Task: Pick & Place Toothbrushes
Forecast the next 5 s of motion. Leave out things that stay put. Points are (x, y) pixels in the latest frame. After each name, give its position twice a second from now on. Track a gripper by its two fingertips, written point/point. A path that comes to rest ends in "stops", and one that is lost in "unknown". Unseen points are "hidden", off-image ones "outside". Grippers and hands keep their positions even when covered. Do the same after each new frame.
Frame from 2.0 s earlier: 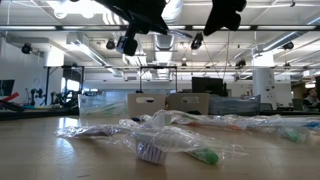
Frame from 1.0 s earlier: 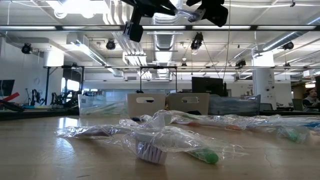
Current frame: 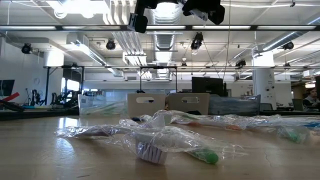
wrapped purple toothbrush: (192, 7) (198, 8) (202, 9) (199, 13) (197, 24) (190, 41) (187, 66) (187, 79) (187, 80) (187, 86) (187, 92)
robot's left gripper: outside outside/(170, 8) (156, 15)/(155, 27) (124, 17)/(126, 22) outside outside outside (112, 1)/outside stops
robot's right gripper: (184, 13)/(184, 14) (186, 12)/(186, 14) (199, 13)/(200, 14) (198, 22)/(198, 23) (199, 34)/(200, 34) (194, 51)/(194, 51) (191, 72)/(192, 72) (191, 86)/(192, 86) (192, 87)/(192, 87) (193, 91)/(194, 91) (192, 98)/(193, 98)

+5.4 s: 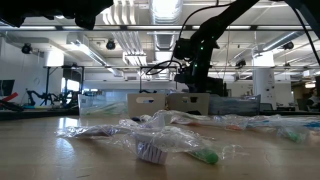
robot's left gripper: (112, 2)/outside (112, 2)/outside (112, 2)/outside (112, 2)/outside (112, 2)/outside (112, 4)/outside (111, 6)/outside (111, 8)/(106, 2) (111, 11)/(105, 4) stops
robot's right gripper: (193, 103)/(193, 103) (193, 111)/(194, 111) (190, 108)/(195, 107) (183, 87)/(190, 89) (181, 72)/(187, 74) (179, 63)/(182, 65) (194, 58)/(195, 59) (214, 54)/(217, 56) (238, 71)/(245, 71) (246, 96)/(257, 96) (249, 113)/(260, 113)

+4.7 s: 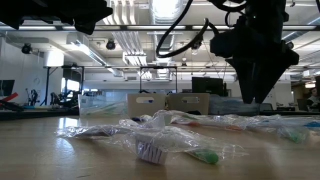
wrapped orange toothbrush: (271, 121) (271, 121) (273, 123) (271, 117) (266, 100) (258, 71) (238, 44) (216, 39) (197, 38) (176, 40) (170, 22)
robot's left gripper: (111, 11)/(105, 5) (111, 11)/(105, 5) (111, 11)/(105, 5) (111, 11)/(105, 5) (111, 11)/(105, 5) (111, 11)/(105, 5) (111, 12)/(105, 5) (111, 12)/(105, 5) (112, 13)/(107, 8) (112, 13)/(107, 7) (114, 16)/(109, 10)
robot's right gripper: (248, 103)/(258, 103) (248, 120)/(260, 120) (256, 130)/(265, 129) (257, 126)/(257, 126) (250, 108)/(251, 108) (244, 81)/(244, 81) (224, 43)/(225, 44) (208, 39)/(208, 39) (190, 38)/(191, 38) (175, 57)/(175, 57) (161, 4)/(161, 4)

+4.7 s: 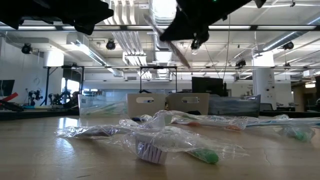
wrapped orange toothbrush: (167, 41) (171, 10) (171, 2) (174, 1) (176, 1) (176, 1) (175, 1) (175, 1) (175, 1) (175, 1) (173, 4)
robot's left gripper: (112, 13)/(107, 7) (118, 6)/outside outside outside outside outside outside outside outside outside (179, 2)/(180, 1)
robot's right gripper: (162, 41)/(163, 41) outside outside outside outside outside outside outside outside outside outside

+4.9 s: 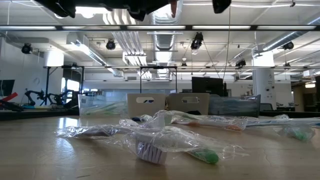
wrapped orange toothbrush: (174, 1) (171, 12) (161, 26) (154, 41) (155, 60) (153, 80) (145, 87) (145, 91) hidden hidden hidden
robot's left gripper: outside (171, 22)/(172, 21) (155, 35)/(156, 35) (149, 51)/(150, 51) (147, 70)/(148, 69) (146, 87)/(147, 87) (139, 93)/(140, 93) (138, 96)/(140, 96) (136, 107)/(138, 107) (137, 110)/(138, 110) (137, 110)/(139, 110)
robot's right gripper: outside (213, 8)/(213, 19) outside/(222, 8) outside outside outside stops

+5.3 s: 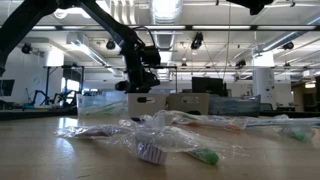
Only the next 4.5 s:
robot's left gripper: (138, 108)/(142, 108) (141, 94)/(146, 93) (126, 83)/(130, 84) (112, 85)/(115, 87) (105, 86)/(107, 88) (104, 83)/(106, 84) (109, 80)/(111, 79) (117, 79)/(118, 77) (111, 84)/(111, 81) (111, 83)/(112, 81)
robot's right gripper: outside outside outside/(227, 1) outside/(227, 0) outside/(227, 1) outside/(226, 2) (217, 4)/(216, 6) outside (180, 33)/(179, 33) (185, 59)/(178, 57)

